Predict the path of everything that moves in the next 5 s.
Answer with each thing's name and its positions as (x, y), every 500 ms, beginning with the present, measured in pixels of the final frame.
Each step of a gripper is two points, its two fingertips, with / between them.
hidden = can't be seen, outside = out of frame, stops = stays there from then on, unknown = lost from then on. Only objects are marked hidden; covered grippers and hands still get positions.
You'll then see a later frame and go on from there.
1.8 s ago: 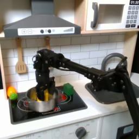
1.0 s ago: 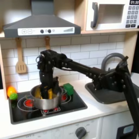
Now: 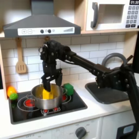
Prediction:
gripper: (48, 90)/(57, 85) (50, 86)/(59, 80) (59, 86)/(68, 81) (67, 87)/(75, 82) (72, 89)/(80, 84) (72, 89)/(80, 84) (71, 89)/(78, 85) (69, 90)/(76, 85) (67, 90)/(74, 86) (67, 90)/(74, 86) (66, 90)/(72, 86)

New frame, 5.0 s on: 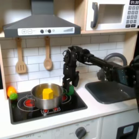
green cube: (68, 89) (69, 89) (70, 89) (72, 86) (73, 82) (73, 83) (66, 84) (57, 86) (48, 91) (38, 96) (31, 100)
gripper: (66, 90)/(72, 86) (66, 91)/(71, 88) (67, 91)/(70, 89) (69, 89)/(73, 87) (69, 82)/(73, 80) (69, 84)/(74, 81) (64, 87)/(69, 84) (53, 89)/(58, 86) (41, 92)/(46, 89) (31, 98)/(36, 95) (28, 103)/(33, 100)

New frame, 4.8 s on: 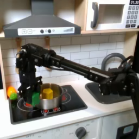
green cube: (33, 99) (27, 102) (21, 105) (19, 108) (19, 111) (19, 114) stops
gripper: (29, 101)/(34, 98) (26, 109)/(30, 105) (16, 110)/(21, 106) (14, 111)/(18, 107) (14, 117)/(19, 113) (16, 118)/(21, 113) (15, 119)/(24, 111) (14, 116)/(23, 109) (13, 107)/(23, 99) (15, 106)/(24, 98) (23, 103)/(31, 95)

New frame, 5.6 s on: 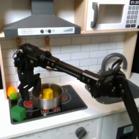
steel pot: (47, 96) (47, 96) (47, 96) (47, 96) (47, 96) (47, 96) (49, 96) (54, 95) (59, 95) (61, 94) (62, 94)
yellow block: (48, 94) (48, 94) (48, 94) (48, 94) (48, 94) (48, 94) (49, 94) (54, 93) (59, 93) (61, 93) (62, 93)
gripper: (27, 99)/(36, 92) (34, 98)/(42, 91) (41, 96)/(49, 90) (45, 98)/(53, 92) (44, 100)/(53, 94) (46, 101)/(55, 95) (51, 100)/(59, 94) (55, 98)/(64, 92) (61, 98)/(69, 92) (63, 97)/(71, 92) (62, 95)/(71, 89)

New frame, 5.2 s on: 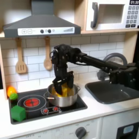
gripper: (60, 93)/(68, 87) (58, 90)/(67, 84) (54, 88)/(63, 82) (47, 89)/(56, 83) (40, 93)/(49, 87) (31, 96)/(40, 90) (19, 99)/(28, 93) (18, 104)/(27, 97) (28, 102)/(37, 95) (32, 103)/(40, 95) (42, 100)/(50, 93)

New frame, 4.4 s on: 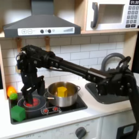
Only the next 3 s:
gripper: (31, 102)/(39, 95) (39, 101)/(47, 94) (52, 97)/(61, 91) (59, 97)/(67, 90) (65, 96)/(74, 89) (64, 96)/(73, 90) (66, 96)/(75, 89)

